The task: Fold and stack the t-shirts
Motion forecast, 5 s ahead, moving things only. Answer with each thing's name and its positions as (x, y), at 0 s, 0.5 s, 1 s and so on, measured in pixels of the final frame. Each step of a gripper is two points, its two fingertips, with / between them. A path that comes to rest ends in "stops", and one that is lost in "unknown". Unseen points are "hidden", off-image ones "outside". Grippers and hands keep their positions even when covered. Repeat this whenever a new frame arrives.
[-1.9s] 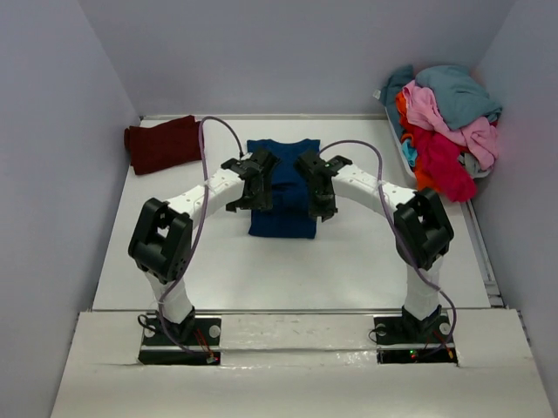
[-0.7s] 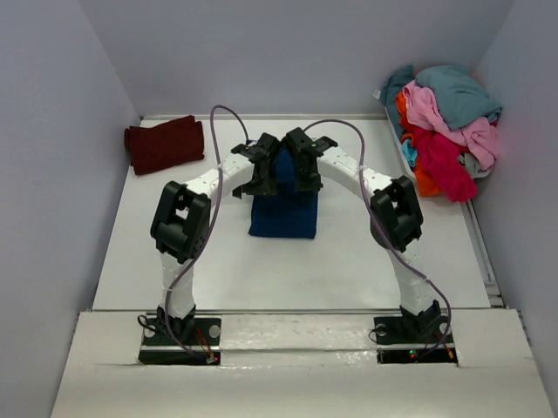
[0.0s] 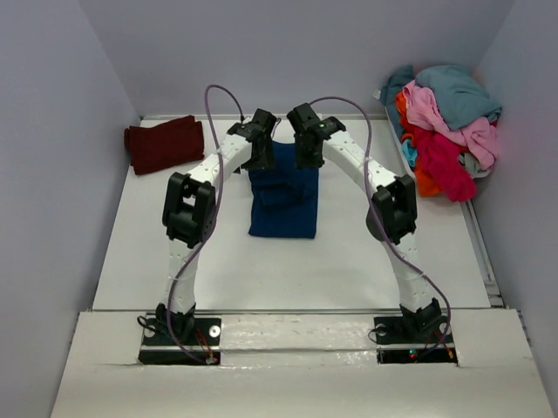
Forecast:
robot's left gripper: (241, 173)/(264, 171) (225, 200)/(250, 199) (232, 213)/(256, 213) (237, 210)/(260, 211) (245, 196)/(268, 196) (249, 185)/(272, 185) (245, 185)/(267, 185) (236, 181)/(260, 180) (242, 197)/(266, 198) (252, 207)/(275, 210) (258, 191)/(280, 195)
robot's right gripper: (303, 168)/(311, 168) (320, 200)/(327, 199) (317, 200)/(324, 199) (315, 199)/(321, 198) (312, 196)/(319, 196) (310, 201)/(316, 201) (302, 188)/(310, 188) (299, 178)/(310, 177) (302, 189)/(312, 188) (300, 198)/(310, 197) (305, 190)/(315, 190)

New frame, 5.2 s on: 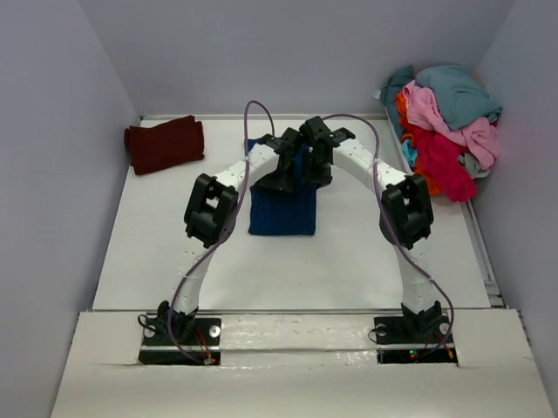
robot's left gripper: (257, 191)/(279, 194) (243, 175)/(265, 175) (239, 165)/(261, 164) (235, 175)/(256, 173) (234, 172)/(256, 170) (231, 177)/(255, 174) (237, 207)/(261, 207) (237, 215)/(262, 214) (241, 222)/(265, 221) stops
robot's right gripper: (305, 188)/(315, 188) (288, 202)/(298, 201) (284, 205)/(294, 204) (286, 201)/(296, 200) (288, 202)/(298, 201) (294, 203)/(305, 203) (298, 212)/(312, 211) (302, 224)/(316, 224) (298, 224)/(312, 224) (298, 230)/(312, 230) (298, 231)/(309, 231)

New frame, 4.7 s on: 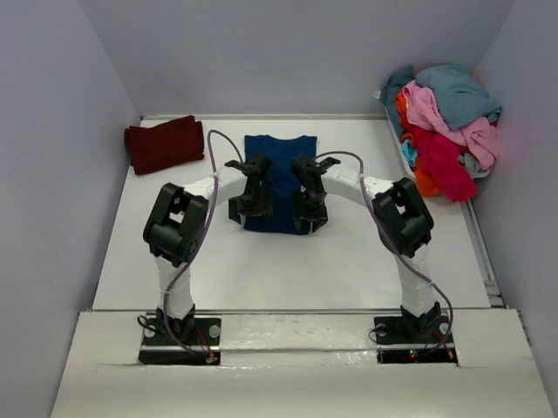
navy t-shirt with cartoon print: (279, 185) (280, 186) (281, 188) (282, 193) (281, 210) (276, 223) (274, 221) (271, 219) (270, 213) stops
robot's left gripper: (242, 223)/(266, 221) (250, 223)/(263, 222) (259, 222)/(261, 222) (261, 224)/(262, 224) (257, 227)/(259, 227) (255, 218)/(257, 218) (250, 209)/(252, 208) (249, 201)/(250, 201) (251, 195)/(253, 195) (231, 195)/(257, 191) (231, 190)/(260, 187)
robot's right gripper: (298, 231)/(312, 231) (299, 230)/(307, 231) (302, 230)/(302, 230) (310, 222)/(311, 222) (314, 230)/(315, 230) (316, 226)/(316, 226) (308, 213)/(309, 213) (303, 203)/(304, 203) (302, 196)/(303, 196) (296, 195)/(311, 194) (291, 181)/(305, 180)

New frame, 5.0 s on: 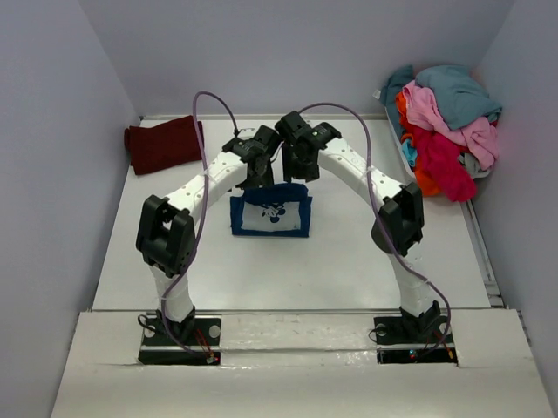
robot's left gripper: (231, 190)/(260, 187) (236, 221)/(264, 220) (236, 228)/(264, 227) (234, 223)/(261, 220) (239, 205)/(266, 200) (235, 217)/(261, 211) (230, 227)/(256, 222) stops
robot's right gripper: (291, 181)/(305, 180) (293, 201)/(297, 201) (292, 210)/(296, 210) (290, 213)/(294, 212) (291, 218)/(295, 218) (294, 222)/(298, 221) (292, 195)/(296, 195) (297, 186)/(302, 186) (299, 168)/(305, 168) (307, 198)/(311, 198) (302, 205)/(305, 205)

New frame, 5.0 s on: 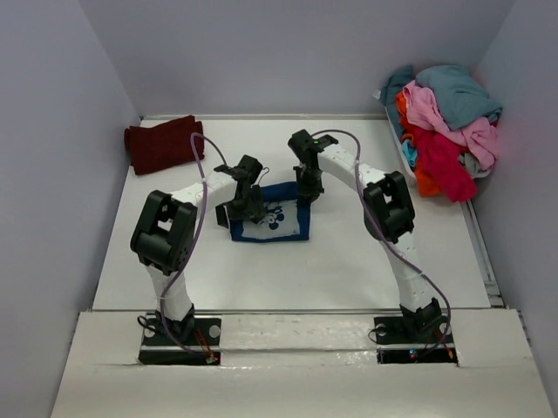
robot's left gripper: (229, 226)/(256, 222) (229, 227)/(255, 223) (231, 225)/(257, 223) (232, 220)/(259, 217) (234, 215)/(261, 212) (232, 211)/(258, 207) (214, 196)/(239, 190) (208, 197)/(233, 190) (203, 205)/(227, 197) (215, 173)/(243, 167) (226, 218)/(254, 215)
robot's right gripper: (302, 205)/(305, 205) (292, 192)/(296, 192) (292, 187)/(297, 187) (296, 201)/(297, 201) (291, 229)/(292, 229) (293, 230)/(294, 230) (298, 235)/(299, 235) (294, 220)/(295, 220) (290, 214)/(291, 214) (286, 206)/(289, 206) (284, 207)/(287, 207)

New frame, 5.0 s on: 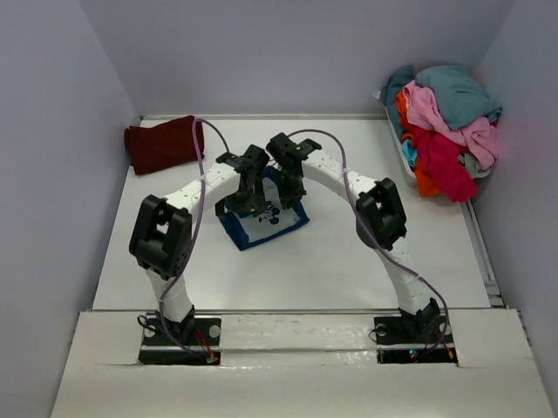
navy t-shirt with cartoon print: (262, 207) (263, 209) (268, 209) (289, 205) (292, 205) (292, 205) (292, 205) (292, 204) stops
robot's left gripper: (226, 218)/(254, 215) (226, 239)/(254, 235) (233, 230)/(260, 228) (246, 215)/(273, 216) (246, 199)/(273, 200) (248, 187)/(273, 187) (247, 191)/(272, 190) (245, 194)/(270, 191) (238, 193)/(264, 192) (242, 205)/(269, 205) (243, 216)/(270, 216)
robot's right gripper: (284, 207)/(287, 207) (285, 216)/(288, 215) (288, 217)/(291, 217) (315, 227)/(318, 227) (305, 199)/(309, 199) (303, 189)/(307, 189) (315, 195)/(318, 195) (322, 192)/(325, 192) (321, 179)/(331, 180) (320, 217)/(334, 218) (317, 219)/(333, 221)

